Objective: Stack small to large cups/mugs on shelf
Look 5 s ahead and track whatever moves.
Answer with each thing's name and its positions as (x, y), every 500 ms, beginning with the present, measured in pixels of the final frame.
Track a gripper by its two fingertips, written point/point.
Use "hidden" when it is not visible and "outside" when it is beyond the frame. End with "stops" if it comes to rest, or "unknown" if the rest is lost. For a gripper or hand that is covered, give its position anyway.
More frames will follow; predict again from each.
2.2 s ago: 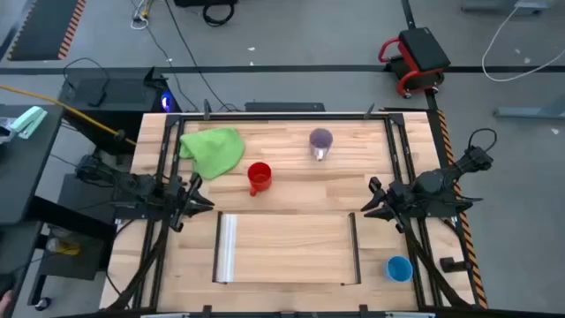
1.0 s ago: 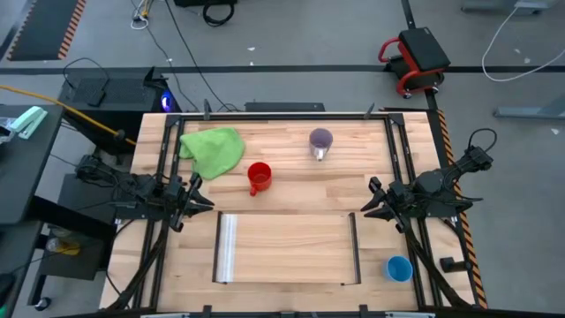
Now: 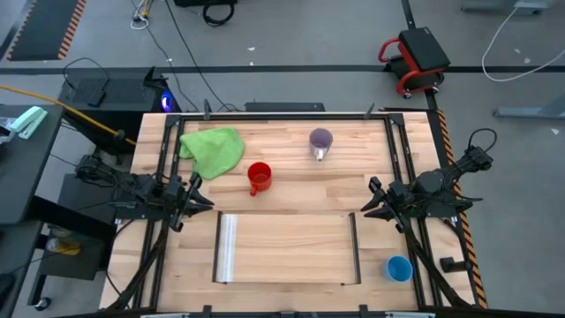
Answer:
robot's left gripper: (214, 205)/(213, 208) (207, 192)/(206, 194) (170, 163)/(169, 166) (166, 160)/(164, 163) (158, 154)/(156, 157) (166, 149)/(164, 152) (166, 149)/(164, 152) (173, 152)/(172, 154) (189, 149)/(188, 151) (197, 152)/(197, 155) (198, 152)/(198, 154)
robot's right gripper: (363, 216)/(360, 211) (368, 207)/(365, 201) (439, 138)/(433, 134) (448, 131)/(442, 127) (425, 103)/(423, 101) (419, 78)/(423, 76) (400, 96)/(405, 94) (358, 101)/(364, 98) (333, 122)/(338, 120) (327, 127)/(333, 124) (329, 138)/(333, 136)

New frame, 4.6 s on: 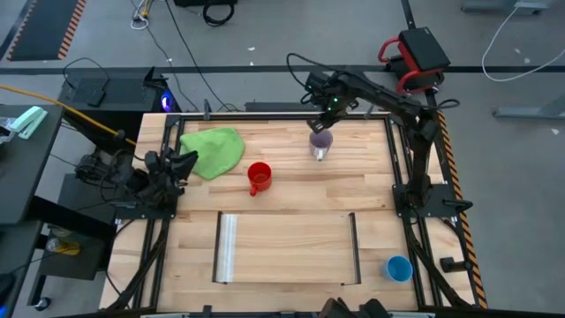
robot's right gripper: (325, 129)/(331, 125) (329, 139)/(333, 138) (325, 135)/(329, 134) (325, 133)/(329, 132) (325, 135)/(330, 134) (342, 132)/(346, 129) (354, 144)/(358, 141) (334, 168)/(335, 167) (331, 158)/(334, 156) (317, 155)/(319, 153) (315, 153)/(318, 151)

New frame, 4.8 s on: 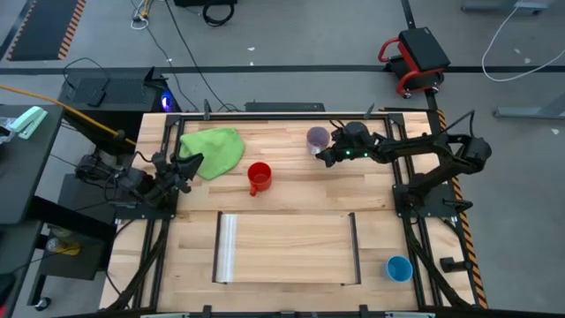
purple mug with white handle: (318, 140) (318, 140) (317, 139) (317, 139) (311, 135) (325, 132) (325, 163) (326, 195) (330, 221) (338, 242) (334, 247)
robot's right gripper: (315, 154)/(318, 153) (315, 152)/(317, 151) (315, 151)/(317, 150) (315, 151)/(315, 151) (310, 149)/(311, 148) (323, 149)/(323, 149) (339, 184)/(339, 183) (325, 221)/(325, 220) (334, 256)/(334, 255) (339, 270)/(339, 269) (333, 271)/(333, 270)

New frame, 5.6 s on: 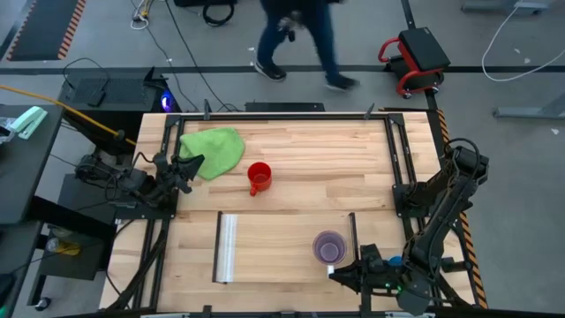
robot's right gripper: (330, 275)/(330, 274) (327, 271)/(327, 270) (327, 274)/(327, 271) (327, 272)/(327, 268) (327, 272)/(328, 266) (332, 275)/(333, 269) (346, 276)/(346, 270) (364, 251)/(364, 250) (365, 246)/(365, 246) (359, 243)/(359, 243) (354, 243)/(354, 243)

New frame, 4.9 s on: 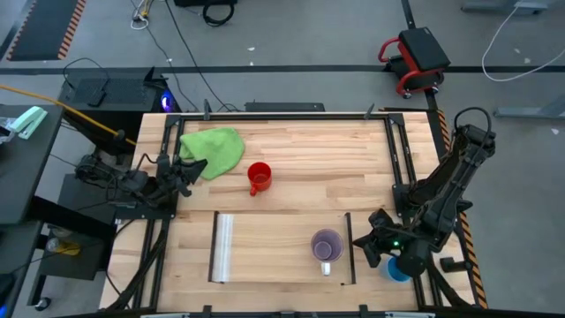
robot's right gripper: (354, 243)/(354, 242) (355, 241)/(355, 241) (365, 239)/(365, 239) (410, 233)/(410, 233) (423, 262)/(423, 261) (399, 270)/(400, 269) (414, 276)/(415, 276) (405, 280)/(410, 276) (400, 285)/(408, 280) (385, 278)/(393, 273) (384, 278)/(390, 274)

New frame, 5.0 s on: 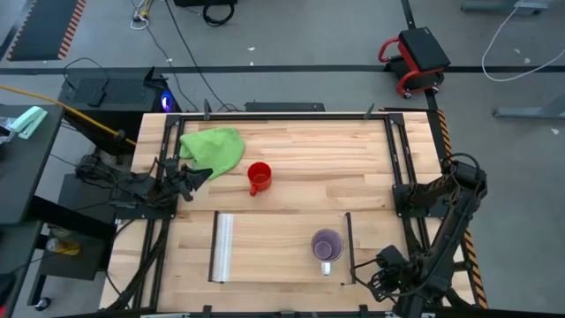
blue cup: hidden hidden hidden hidden (406, 273) (387, 254) (371, 229) (369, 196) hidden hidden hidden
robot's right gripper: (384, 278)/(390, 274) (384, 276)/(390, 273) (386, 274)/(387, 274) (398, 278)/(398, 278) (409, 275)/(409, 275) (387, 260)/(387, 260) (374, 239)/(374, 239) (371, 203)/(371, 203) (349, 160)/(349, 160) (308, 160)/(308, 160) (293, 194)/(293, 194)

